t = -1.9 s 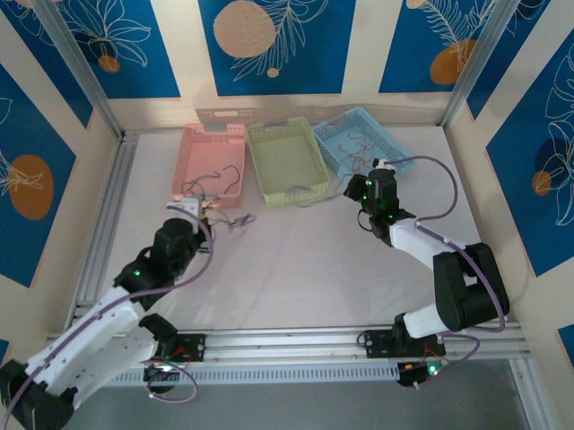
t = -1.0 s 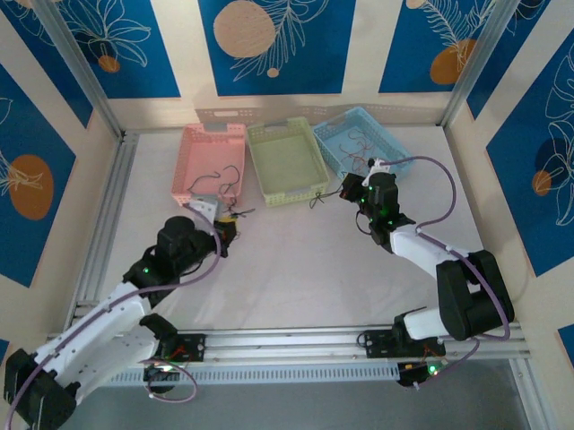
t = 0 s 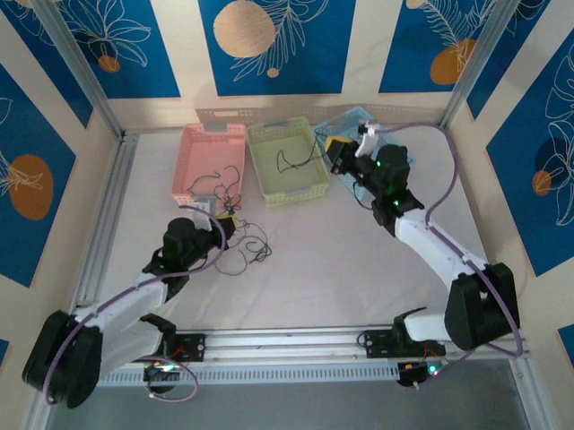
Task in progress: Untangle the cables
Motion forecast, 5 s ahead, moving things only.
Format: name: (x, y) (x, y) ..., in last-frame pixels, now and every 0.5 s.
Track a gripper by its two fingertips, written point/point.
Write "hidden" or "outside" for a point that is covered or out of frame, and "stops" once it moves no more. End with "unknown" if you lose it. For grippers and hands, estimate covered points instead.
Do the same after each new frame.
black cable: (300, 157) (301, 164) (300, 176) stops
long black cable: (246, 229) (246, 229) (246, 229) (246, 229) (246, 229) (246, 228) (265, 219) (269, 217) (274, 214) (282, 213) (287, 212)
short black cable: (259, 251) (259, 251) (259, 251) (259, 251) (259, 251) (259, 251) (275, 232) stops
dark blue cable: (231, 228) (231, 228) (231, 228) (231, 228) (231, 228) (231, 228) (254, 236) (256, 235) (258, 234) (261, 233) (263, 232)
robot's left gripper: (233, 216)/(233, 217) (230, 218)/(231, 218) (230, 218)/(230, 218) (229, 218)/(229, 218) (228, 218)/(229, 218) (228, 218)/(229, 218) (218, 217)/(238, 217) (228, 215)/(245, 216) (242, 206)/(259, 207) (248, 215)/(263, 217) (260, 208)/(276, 211)
robot's right gripper: (329, 139)/(329, 139) (313, 141)/(314, 141) (290, 150)/(303, 149) (254, 198)/(260, 191) (247, 224)/(253, 214) (253, 221)/(253, 221) (271, 196)/(271, 196) (279, 186)/(279, 186) (281, 185)/(281, 185) (301, 195)/(301, 195) (308, 197)/(308, 197)

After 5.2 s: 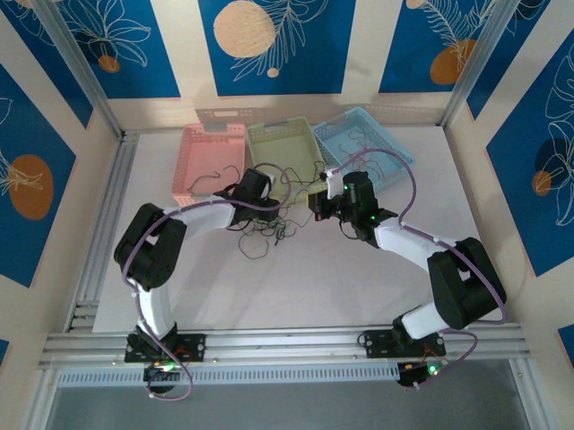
long black cable: (288, 212) (294, 211) (303, 210) (310, 210) (312, 210) (312, 210) (314, 210) (323, 212) (325, 214) (323, 212) (331, 203)
short black cable: (278, 230) (279, 230) (282, 231) (285, 231) (287, 233) (288, 233) (283, 233) (266, 235) (272, 236) stops
dark blue cable: (263, 232) (265, 232) (272, 231) (278, 229) (280, 229) (280, 229) (276, 230) (258, 231) hidden hidden (234, 243)
robot's left gripper: (263, 205)/(275, 209) (266, 214)/(280, 219) (275, 220)/(289, 226) (290, 220)/(305, 229) (310, 212)/(324, 222) (313, 213)/(323, 219) (309, 218)/(309, 219) (244, 206)/(244, 206) (201, 208)/(202, 209) (242, 224)/(243, 224) (246, 216)/(247, 216)
robot's right gripper: (308, 196)/(308, 196) (316, 194)/(317, 194) (343, 191)/(344, 191) (344, 191)/(344, 191) (343, 191)/(344, 191) (344, 192)/(344, 192) (344, 192)/(345, 193) (372, 199)/(372, 200) (382, 205)/(382, 205) (350, 189)/(350, 189) (364, 173)/(364, 173)

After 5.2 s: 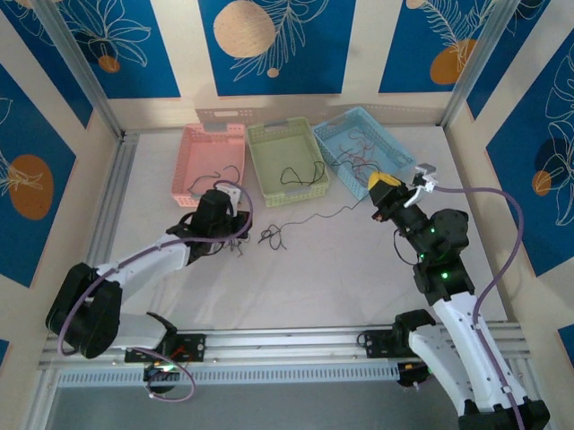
long black cable: (334, 199) (345, 179) (339, 121) (300, 121) (299, 149) (298, 159) stops
short black cable: (272, 236) (279, 245) (283, 249) (283, 249) (283, 249) (283, 249) (283, 249) (283, 249) (283, 249) (278, 252) (276, 253)
robot's right gripper: (373, 174)/(374, 173) (378, 132)/(378, 132) (357, 66)/(358, 66) (324, 46)/(324, 46) (301, 108)/(301, 108) (299, 141)/(307, 144) (292, 194)/(299, 194) (291, 224)/(301, 222) (289, 242)/(298, 237) (285, 248)/(293, 243) (277, 251)/(285, 244)

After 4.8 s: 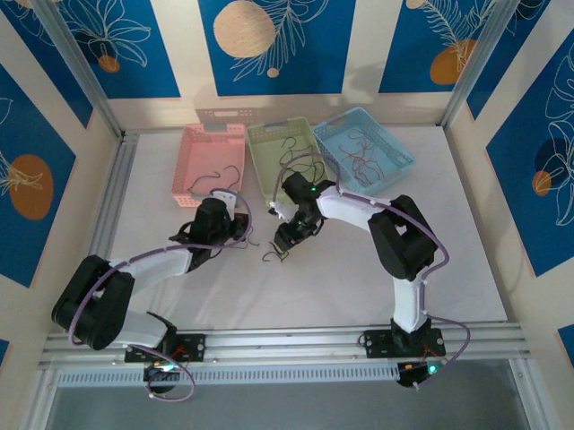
short black cable: (276, 253) (276, 253) (277, 241) (284, 222) (285, 214) (281, 216) (278, 213) (276, 208) (273, 214) (272, 217) (271, 219)
robot's left gripper: (246, 216)/(247, 216) (246, 216)/(247, 216) (246, 216)/(246, 216) (234, 217)/(256, 219) (252, 210)/(267, 219) (271, 219)/(279, 224) (275, 221)/(276, 221) (268, 219)/(268, 219) (263, 225)/(263, 225) (261, 227)/(262, 228) (261, 229)/(262, 230)
robot's right gripper: (280, 248)/(289, 242) (280, 253)/(286, 247) (286, 248)/(287, 248) (300, 215)/(300, 214) (285, 220)/(285, 219) (285, 217)/(285, 217) (292, 209)/(293, 209) (308, 196)/(317, 192) (295, 198)/(304, 190) (280, 208)/(289, 199) (278, 213)/(280, 210)

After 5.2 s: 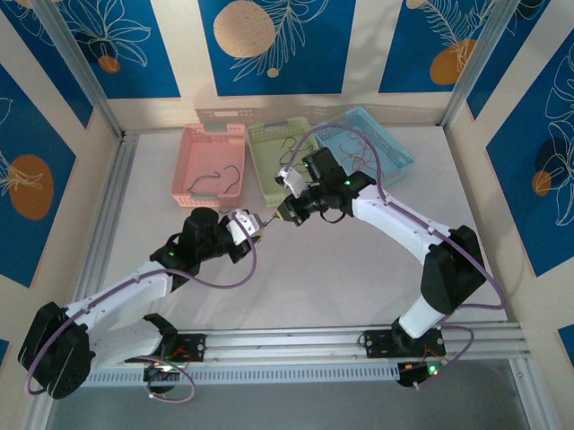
short black cable: (271, 219) (278, 211) (288, 211) (300, 204) (301, 168) (287, 154) (279, 154) (280, 158) stops
robot's left gripper: (261, 229)/(261, 230) (262, 229)/(262, 230) (265, 228)/(266, 229) (269, 230)/(270, 231) (248, 216)/(266, 236) (239, 214)/(259, 228) (226, 210)/(249, 221) (204, 210)/(229, 214) (182, 214)/(208, 213) (180, 216)/(205, 213) (178, 217)/(203, 214)
robot's right gripper: (279, 213)/(279, 212) (291, 198)/(291, 198) (315, 185)/(315, 185) (326, 186)/(326, 186) (339, 153)/(340, 153) (315, 128)/(316, 128) (297, 134)/(310, 139) (277, 152)/(288, 149) (252, 211)/(259, 205) (236, 225)/(244, 216) (233, 225)/(241, 216)

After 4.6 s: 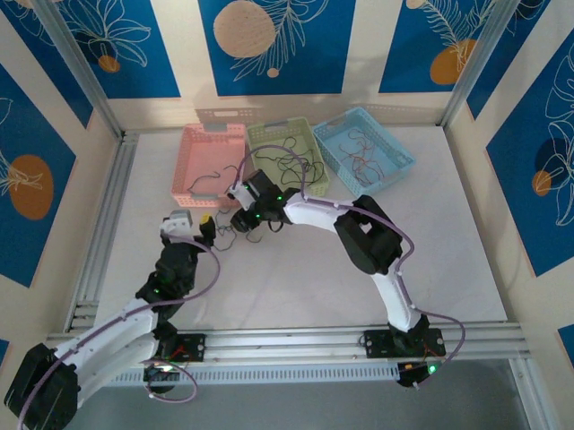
dark blue cable: (235, 228) (238, 228) (254, 230) (263, 237) (258, 242) (253, 244) (244, 241) (240, 229) (237, 221) (240, 224) (242, 226)
robot's left gripper: (178, 216)/(203, 213) (178, 217)/(203, 214) (182, 217)/(209, 215) (228, 216)/(251, 225) (234, 218)/(251, 225) (244, 222)/(247, 224) (231, 220)/(232, 221) (215, 214)/(216, 214) (211, 205)/(212, 205) stops
robot's right gripper: (235, 223)/(245, 213) (236, 223)/(239, 220) (260, 224)/(261, 223) (270, 234)/(271, 233) (264, 240)/(264, 239) (261, 243)/(262, 242) (259, 238)/(260, 237) (254, 234)/(254, 233) (261, 238)/(269, 223) (277, 228)/(282, 218) (273, 236)/(278, 222)

